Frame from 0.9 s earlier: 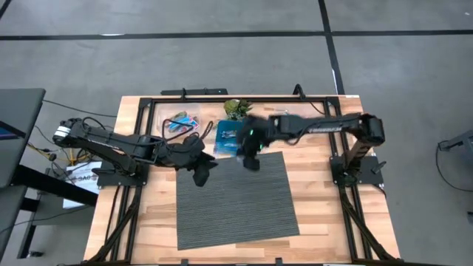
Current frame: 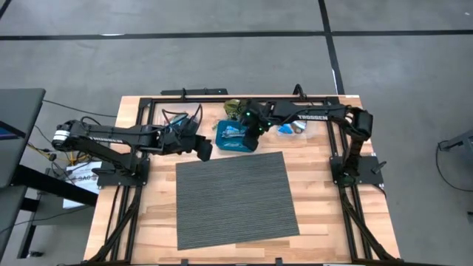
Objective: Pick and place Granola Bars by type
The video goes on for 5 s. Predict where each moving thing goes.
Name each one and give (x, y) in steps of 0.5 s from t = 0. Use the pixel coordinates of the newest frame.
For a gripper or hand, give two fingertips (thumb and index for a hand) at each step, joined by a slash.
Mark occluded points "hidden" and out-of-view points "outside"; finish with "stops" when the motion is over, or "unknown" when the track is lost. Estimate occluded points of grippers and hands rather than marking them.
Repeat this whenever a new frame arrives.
blue-wrapped granola bar: (236, 131) (239, 138) stops
robot's left gripper: (206, 138)/(210, 141) (206, 138)/(211, 140) (214, 143)/(215, 148) (198, 155)/(198, 161) (193, 156)/(194, 161) (188, 160)/(188, 166) (186, 171)/(184, 177) (185, 177)/(183, 183) (182, 177)/(180, 183) stops
robot's right gripper: (246, 136)/(247, 134) (243, 142)/(246, 135) (263, 154)/(264, 145) (285, 148)/(285, 141) (289, 152)/(286, 143) (294, 165)/(291, 156) (303, 171)/(299, 162) (307, 174)/(302, 165) (307, 175)/(302, 166) (309, 171)/(305, 161) (301, 177)/(297, 168)

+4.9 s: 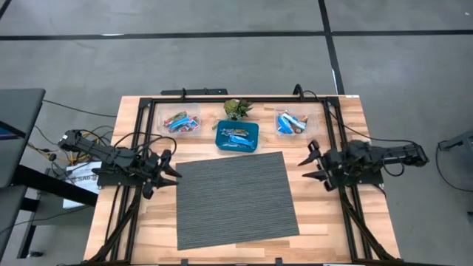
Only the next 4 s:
passerby's hand: outside outside outside outside (437, 33)/(432, 37) (352, 18)/(348, 25) (260, 16)/(258, 23) (174, 30)/(172, 37) (89, 47)/(88, 53)

